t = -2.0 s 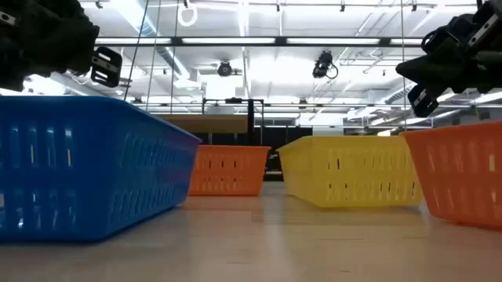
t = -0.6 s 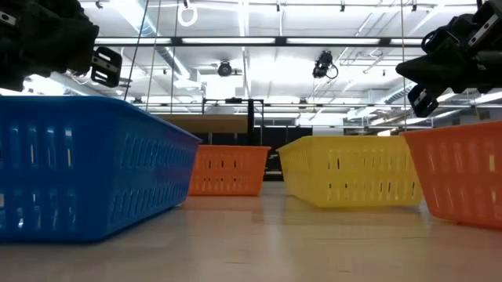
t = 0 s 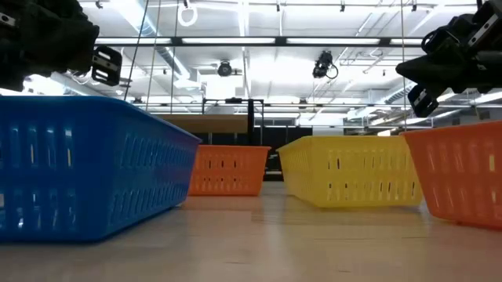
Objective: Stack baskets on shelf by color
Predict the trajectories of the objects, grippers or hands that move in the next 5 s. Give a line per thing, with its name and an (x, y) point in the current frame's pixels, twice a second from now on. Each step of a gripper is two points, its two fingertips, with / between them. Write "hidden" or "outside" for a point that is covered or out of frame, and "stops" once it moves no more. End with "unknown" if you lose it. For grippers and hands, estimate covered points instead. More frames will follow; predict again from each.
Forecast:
robot's left gripper: (100, 35)/(94, 32) (115, 23)/(111, 20) (160, 1)/outside outside outside outside outside (133, 58)/(142, 37) (90, 86)/(81, 62) (68, 150)/(54, 146) (80, 154)/(78, 154)
robot's right gripper: (397, 70)/(396, 71) (397, 70)/(396, 71) (388, 65)/(387, 67) outside/(385, 1) outside outside outside (338, 30)/(340, 46) (355, 46)/(359, 64) (365, 48)/(367, 68) (363, 40)/(366, 63)

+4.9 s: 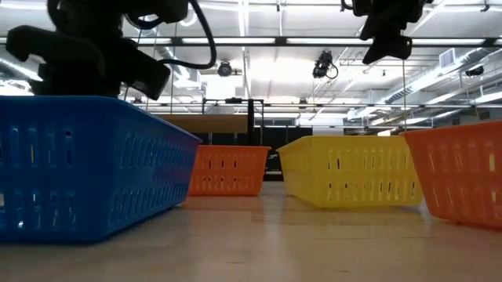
yellow plastic basket: hidden (153, 95) (186, 86) (192, 87) (175, 88) (134, 101) (120, 99) (118, 98) (115, 98) (110, 99) (109, 100)
robot's left gripper: (75, 164)/(69, 164) (118, 97)/(118, 97) (192, 55)/(191, 54) (176, 80)/(176, 80) (162, 74)/(162, 74) (115, 100)/(114, 100) (108, 91)/(107, 90) (101, 93)/(100, 93) (100, 94)/(99, 94) (90, 92)/(88, 91) (87, 91)/(84, 90)
robot's right gripper: (363, 41)/(366, 63) (363, 40)/(366, 62) (355, 43)/(358, 62) (340, 30)/(344, 52) (335, 38)/(342, 56) (335, 38)/(342, 56) (334, 41)/(341, 59) (335, 40)/(342, 59) (338, 41)/(345, 60) (339, 39)/(345, 59) (340, 36)/(345, 57)

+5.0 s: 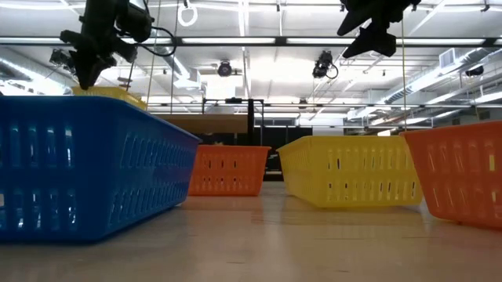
orange plastic basket: (226, 170) (226, 170) (226, 170) (226, 170) (226, 170) (200, 142) (192, 63) (180, 92) (171, 97) (166, 99) (164, 101)
robot's left gripper: (87, 91)/(84, 90) (122, 61)/(123, 58) (170, 33)/(170, 22) (229, 95)/(232, 84) (209, 173)/(211, 171) (177, 128)/(177, 128) (174, 60)/(174, 60) (163, 87)/(163, 87) (155, 96)/(154, 96) (146, 96)/(146, 96) (142, 95)/(138, 95)
robot's right gripper: (340, 36)/(345, 57) (342, 26)/(344, 50) (354, 28)/(353, 52) (381, 22)/(382, 46) (397, 19)/(400, 42) (398, 20)/(401, 43) (386, 24)/(391, 44) (375, 22)/(380, 42) stops

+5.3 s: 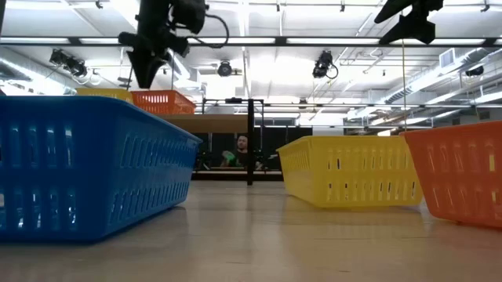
blue plastic basket: (85, 166) (85, 166) (85, 166) (85, 166) (85, 166) (85, 166) (85, 166) (85, 166) (85, 166) (144, 131) (215, 85)
robot's left gripper: (147, 89)/(142, 89) (150, 89)/(146, 87) (151, 91)/(148, 89) (152, 89)/(152, 89) (155, 85)/(155, 85) (182, 39)/(181, 35) (147, 44)/(139, 20) outside (37, 136)/outside (100, 109)/(98, 107) (218, 49)/(218, 48)
robot's right gripper: (375, 24)/(380, 43) (375, 24)/(380, 43) (375, 24)/(380, 43) (375, 24)/(380, 43) (375, 24)/(380, 43) (376, 29)/(381, 47) (379, 47)/(386, 61) (382, 58)/(388, 69) stops

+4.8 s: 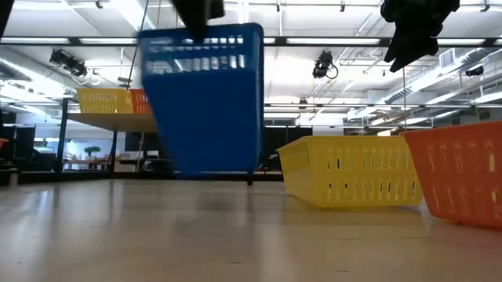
blue plastic basket: (204, 96) (232, 70) (231, 41) (205, 92) (222, 95) (218, 101) stops
robot's left gripper: (200, 42)/(200, 41) (227, 34)/(227, 34) (227, 19)/(226, 19) (204, 78)/(203, 78) (220, 82)/(220, 82) (215, 80)/(215, 81) (185, 67)/(187, 68) (175, 78)/(176, 77) (179, 89)/(177, 88) (181, 98)/(179, 96) (185, 97)/(183, 96)
robot's right gripper: (385, 62)/(391, 72) (383, 62)/(390, 71) (380, 62)/(389, 72) (380, 62)/(388, 72) (380, 61)/(388, 72) (380, 61)/(388, 72) (377, 60)/(386, 70) (375, 59)/(385, 70) stops

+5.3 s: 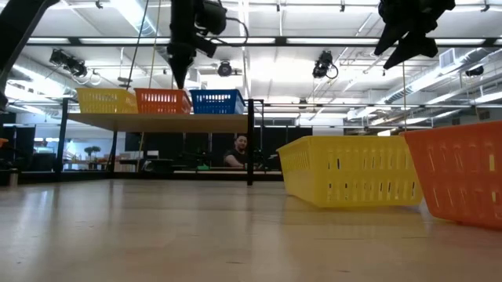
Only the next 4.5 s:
blue plastic basket: (217, 102) (217, 102) (217, 102) (217, 102) (217, 102) (217, 102) (217, 102) (211, 102) (206, 101) (204, 101)
blue plastic basket: hidden hidden hidden hidden hidden (296, 120) (267, 58) (249, 60) (238, 52) (227, 67)
robot's left gripper: (181, 89)/(181, 89) (197, 53)/(200, 51) outside outside outside outside outside outside outside outside
robot's right gripper: (375, 55)/(384, 68) (379, 74)/(392, 88) (332, 105)/(353, 119) (315, 153)/(337, 163) (310, 144)/(311, 145) (302, 82)/(302, 82) (282, 21)/(283, 21) (263, 42)/(263, 43) (253, 27)/(253, 27) (241, 49)/(242, 49)

